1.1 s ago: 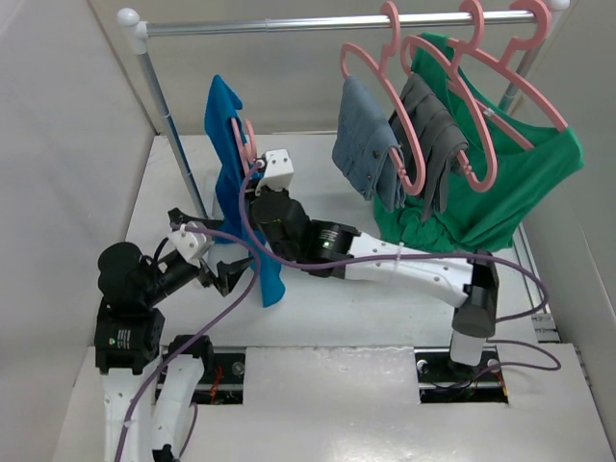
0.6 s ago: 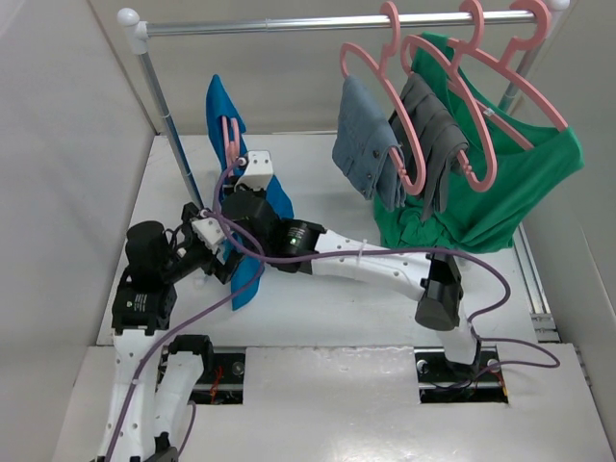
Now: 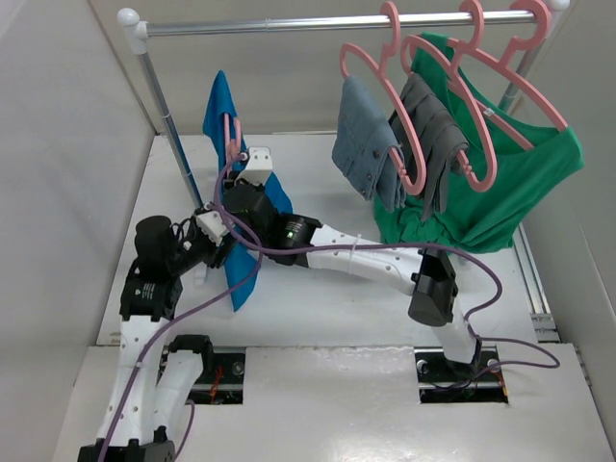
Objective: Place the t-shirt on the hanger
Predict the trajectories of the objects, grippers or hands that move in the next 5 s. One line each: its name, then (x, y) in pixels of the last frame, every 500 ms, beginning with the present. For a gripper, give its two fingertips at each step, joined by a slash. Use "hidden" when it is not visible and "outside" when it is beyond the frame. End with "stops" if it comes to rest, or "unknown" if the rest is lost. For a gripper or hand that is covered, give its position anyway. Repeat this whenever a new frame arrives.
blue t-shirt: (243, 194) (250, 190) (241, 199) (250, 202) (253, 228) (246, 229) (234, 192) (218, 159) (222, 154) (223, 160) (219, 162)
pink plastic hanger: (231, 161) (235, 162) (226, 174) (238, 176) (248, 187) (243, 181) (217, 144) (187, 97) (195, 79) (197, 85) (196, 83)
robot's left gripper: (226, 225)/(238, 237) (222, 231)/(228, 235) (224, 220)/(240, 237) (218, 225)/(223, 228) (224, 224)/(228, 226) (220, 221)/(224, 223) (192, 197)/(197, 199) (164, 157)/(170, 159) (176, 135)/(181, 136) (150, 145)/(202, 159) (73, 204)/(138, 195)
robot's right gripper: (225, 188)/(226, 187) (226, 187)/(228, 187) (219, 200)/(221, 200) (218, 196)/(221, 196) (221, 197)/(250, 189) (235, 181)/(271, 165) (260, 193)/(295, 175) (264, 197)/(299, 178) (269, 197)/(304, 179) (275, 202)/(310, 183) (290, 226)/(321, 205)

